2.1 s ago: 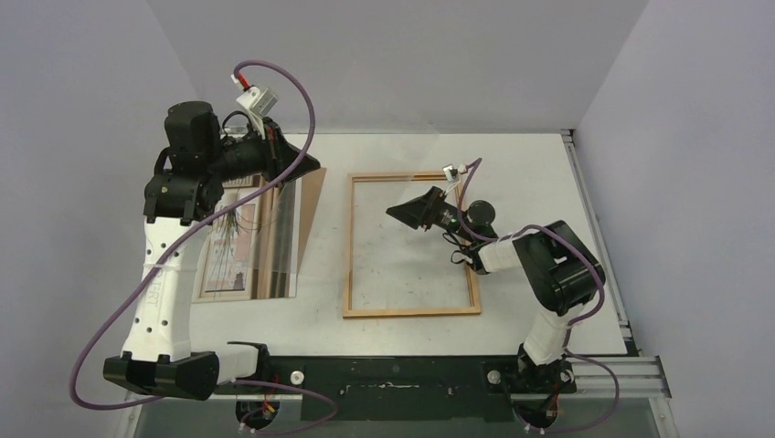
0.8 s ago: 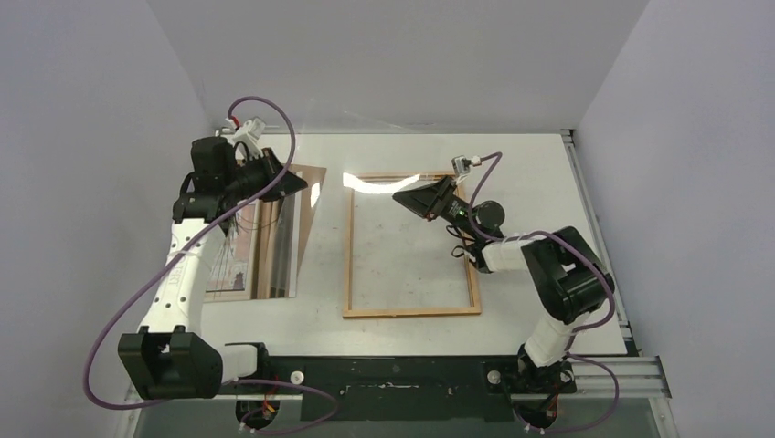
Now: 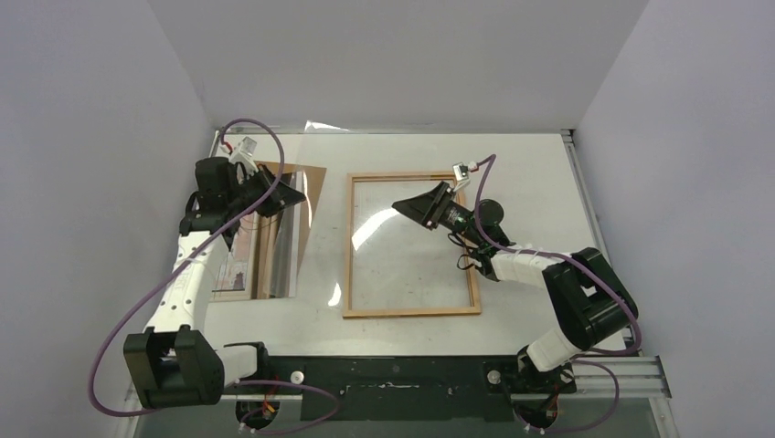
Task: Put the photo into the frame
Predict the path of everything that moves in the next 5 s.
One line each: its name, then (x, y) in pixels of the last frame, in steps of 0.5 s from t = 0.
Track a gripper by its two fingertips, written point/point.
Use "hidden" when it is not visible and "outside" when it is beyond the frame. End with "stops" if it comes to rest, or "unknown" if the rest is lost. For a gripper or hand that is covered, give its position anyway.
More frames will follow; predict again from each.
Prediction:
clear plastic sheet: (346, 200) (340, 202) (340, 206) (351, 201) (376, 224) (392, 234) (398, 235) (401, 235) stops
robot's left gripper: (303, 195)/(304, 195) (297, 188)/(298, 187) (291, 186)/(292, 185) (299, 204)/(312, 196) (312, 227)/(331, 226) (320, 230)/(337, 232) (326, 235)/(340, 236) (332, 236)/(346, 238) (333, 233)/(346, 235) stops
robot's right gripper: (393, 204)/(396, 206) (389, 208)/(393, 212) (377, 222)/(380, 228) (395, 206)/(396, 206) (415, 229)/(417, 230) (434, 240)/(436, 241) (440, 235)/(442, 236) (442, 233)/(444, 234) stops

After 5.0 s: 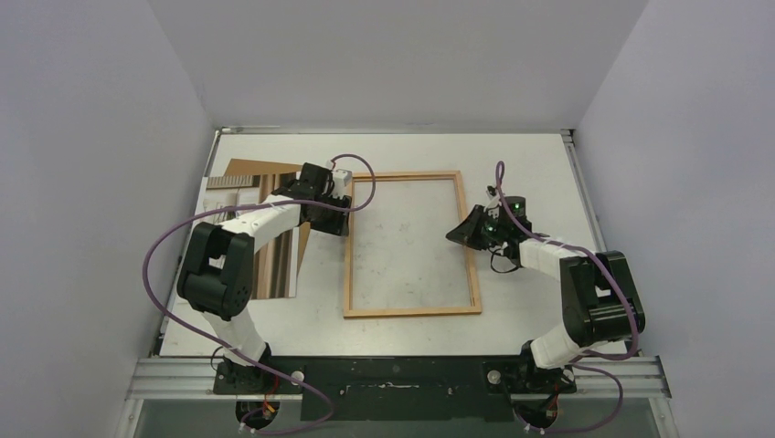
clear plastic sheet: (406, 236) (404, 237) (385, 221) (382, 226) (394, 232) (403, 236) (408, 239) stops
robot's left gripper: (336, 230)/(348, 233) (337, 234)/(345, 236) (319, 230)/(325, 229) (318, 225)/(323, 224) (335, 232)/(340, 232) (339, 234)/(346, 234) (340, 232)/(350, 233) (341, 232)/(350, 233) (346, 233)/(350, 234) stops
robot's right gripper: (448, 236)/(449, 237) (446, 236)/(448, 237) (433, 209)/(434, 209) (428, 223)/(429, 224) (437, 225)/(438, 226) (449, 237)/(450, 238) (452, 238)/(454, 239) (452, 241)/(453, 242) (451, 243)/(452, 244) (442, 242)/(459, 249) (436, 248)/(464, 252)

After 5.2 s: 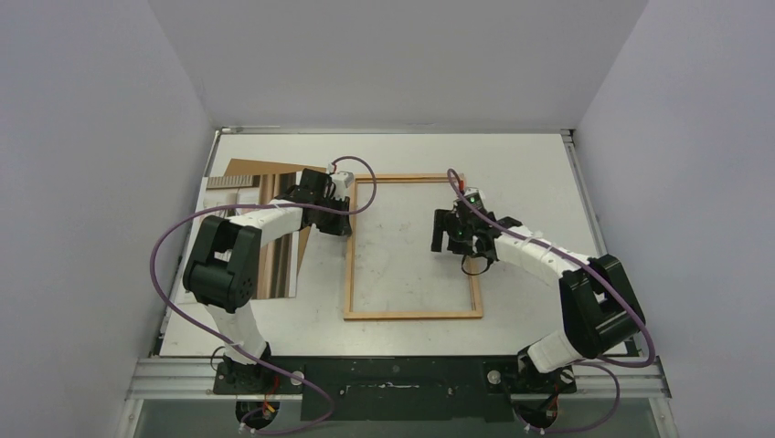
clear plastic sheet: (409, 244) (408, 244) (407, 244) (406, 243) (403, 237) (396, 228) (394, 218) (398, 218) (397, 219) (380, 220) (361, 221)
wooden picture frame: (411, 246) (409, 246) (408, 246) (408, 246) (408, 246) (408, 246) (408, 246) (404, 248) (398, 253) (393, 253) (388, 254)
robot's left gripper: (348, 232)/(351, 233) (346, 231)/(350, 232) (346, 231)/(350, 232) (346, 231)/(350, 232) (346, 231)/(349, 232) (339, 232)/(342, 233) (332, 228)/(342, 228) (347, 235)/(355, 236) (339, 236)/(345, 237) (323, 218)/(336, 219) (304, 219)/(315, 219)
robot's right gripper: (433, 247)/(464, 249) (430, 253)/(465, 251) (433, 253)/(466, 249) (436, 245)/(467, 246) (437, 234)/(446, 236) (435, 225)/(437, 226) (431, 200)/(433, 200) (462, 191)/(464, 192) (448, 197)/(450, 197) (403, 205)/(405, 205) (392, 222)/(394, 223)

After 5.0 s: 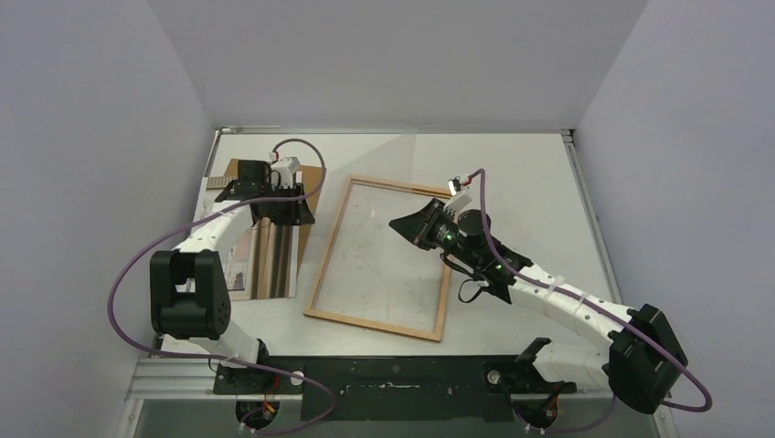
clear plastic sheet: (360, 221) (363, 233) (367, 244) (371, 248) (374, 251) (371, 253) (368, 245) (366, 248) (367, 247) stops
robot's left gripper: (304, 220)/(314, 220) (303, 232)/(311, 233) (302, 244)/(308, 246) (307, 245)/(312, 247) stops
robot's right gripper: (392, 222)/(393, 222) (412, 247)/(413, 248) (414, 247)/(416, 248) (418, 258)/(420, 259) (419, 263)/(420, 264) (408, 266)/(409, 268) (403, 247)/(403, 248) (402, 257)/(403, 258) (407, 255)/(408, 256) (408, 254)/(409, 254) (405, 242)/(406, 243)

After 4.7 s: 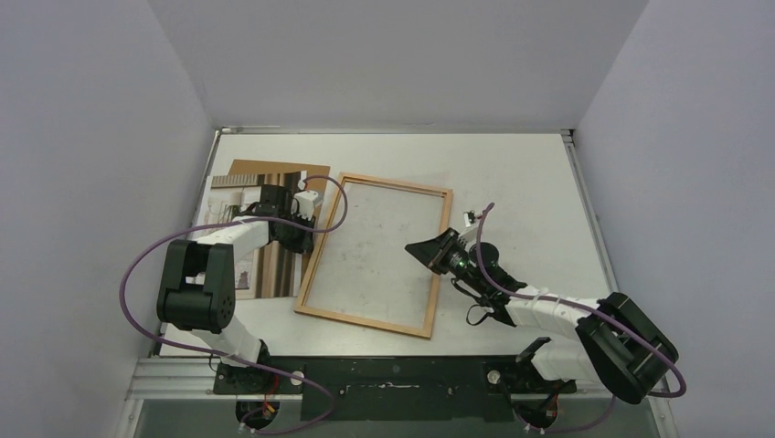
robot's right gripper: (407, 246)/(408, 247) (403, 245)/(404, 245) (398, 233)/(399, 234) (405, 251)/(406, 251) (410, 257)/(411, 258) (408, 254)/(408, 255) stops

